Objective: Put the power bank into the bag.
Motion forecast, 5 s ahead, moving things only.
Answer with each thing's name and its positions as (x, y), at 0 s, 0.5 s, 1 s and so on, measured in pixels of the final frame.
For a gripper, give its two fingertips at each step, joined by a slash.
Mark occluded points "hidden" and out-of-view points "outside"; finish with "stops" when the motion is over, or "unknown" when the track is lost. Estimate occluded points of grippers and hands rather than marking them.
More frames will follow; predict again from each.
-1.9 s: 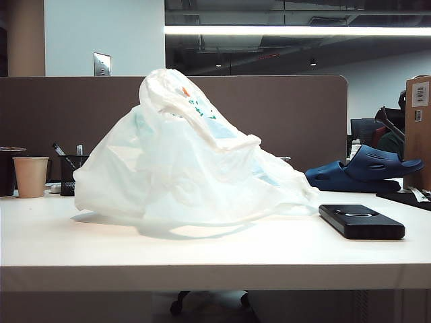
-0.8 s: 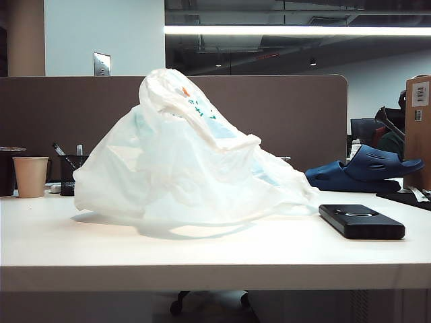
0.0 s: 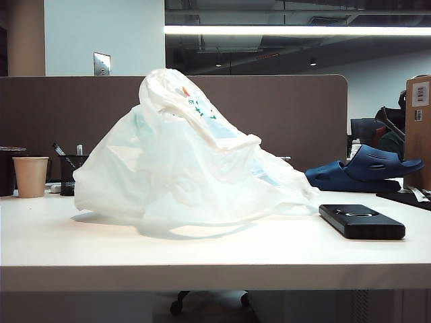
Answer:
robot's right gripper: outside outside outside outside (403, 26)/(403, 26) (380, 112)/(389, 114) (346, 145)/(404, 155) (326, 177)/(384, 183) (329, 209)/(389, 214) (325, 216)/(384, 222) (325, 219)/(383, 223)

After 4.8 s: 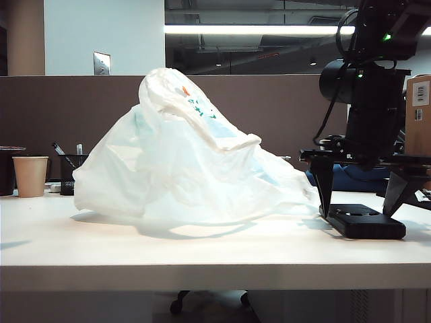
black power bank: (361, 221) (362, 221) (363, 221) (363, 213) (361, 193) (352, 170) (342, 154) (336, 152) (327, 153) stops
white plastic bag: (187, 161) (187, 161) (187, 161) (187, 161) (187, 161) (187, 161) (187, 161) (184, 161) (175, 161) (172, 161) (170, 161)
robot's left gripper: outside outside outside outside outside outside (173, 43)/(188, 48) (194, 89)/(209, 103) (177, 94)/(193, 116) (171, 86)/(185, 113) (174, 80)/(184, 109)
robot's right gripper: (325, 216)/(383, 221) (325, 219)/(383, 224) (332, 219)/(375, 223) (335, 216)/(379, 219) (329, 187)/(372, 191) (322, 165)/(363, 169) (316, 148)/(355, 153) (304, 146)/(343, 155) (297, 144)/(335, 156) stops

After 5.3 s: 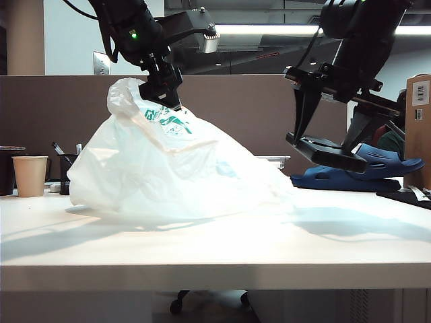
black power bank: (327, 153) (326, 153) (315, 149) (276, 131) (242, 119) (242, 158) (203, 158) (181, 153) (182, 162) (186, 187) (192, 198)
white plastic bag: (170, 161) (169, 161) (165, 157) (211, 161) (253, 164) (245, 166) (218, 163) (196, 155) (193, 157) (191, 166) (194, 171)
robot's left gripper: (172, 85)/(179, 109) (159, 89)/(164, 117) (137, 91)/(140, 103) (179, 94)/(180, 95) (205, 84)/(206, 84) (218, 74)/(218, 74) (221, 71)/(222, 70) (223, 66)/(224, 66) (225, 63)/(226, 63) (210, 84)/(211, 85) (210, 91)/(211, 91)
robot's right gripper: (297, 144)/(334, 156) (297, 144)/(334, 156) (287, 138)/(323, 154) (260, 116)/(291, 142) (218, 99)/(246, 130) (222, 151)/(252, 171) (186, 147)/(210, 174) (171, 133)/(191, 166) (179, 145)/(201, 171) (173, 182)/(200, 205) (176, 199)/(207, 218)

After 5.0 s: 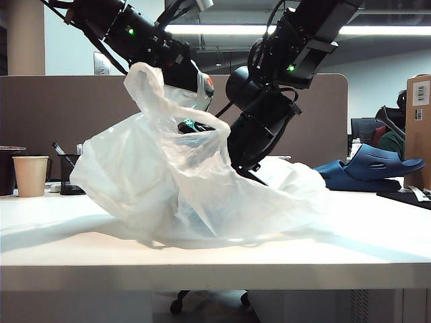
black power bank: (189, 199) (216, 196) (226, 205) (229, 220) stops
white plastic bag: (193, 172) (211, 169) (216, 166) (211, 166) (210, 165) (208, 161) stops
robot's left gripper: (210, 91)/(211, 91) (208, 90)/(212, 92) (198, 81)/(205, 84) (197, 76)/(205, 80) (182, 101)/(201, 106) (180, 71)/(198, 70) outside outside outside stops
robot's right gripper: (176, 199)/(206, 218) (187, 183)/(223, 205) (197, 155)/(239, 183) (202, 156)/(242, 181) (244, 138)/(271, 154) (278, 117)/(290, 124) (299, 86)/(299, 86) outside outside stops

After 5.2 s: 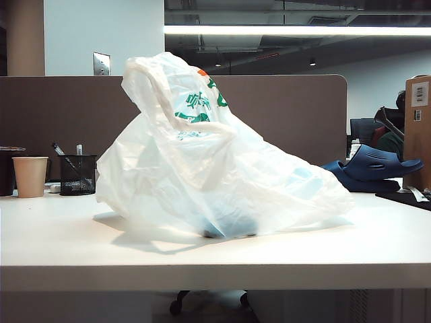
robot's left gripper: outside outside outside outside outside outside/(1, 8) (3, 27)/(6, 27) (4, 37)/(7, 37) outside/(2, 37) outside (6, 45)/(8, 45)

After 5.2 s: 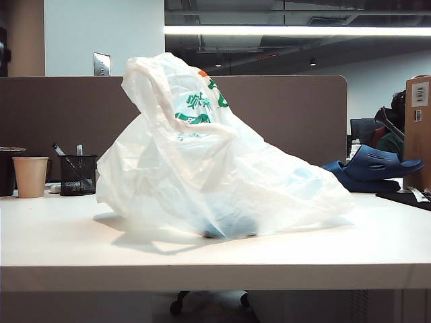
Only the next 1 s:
robot's left gripper: (7, 55)/(9, 55) (8, 77)/(10, 77) (8, 78)/(10, 77)

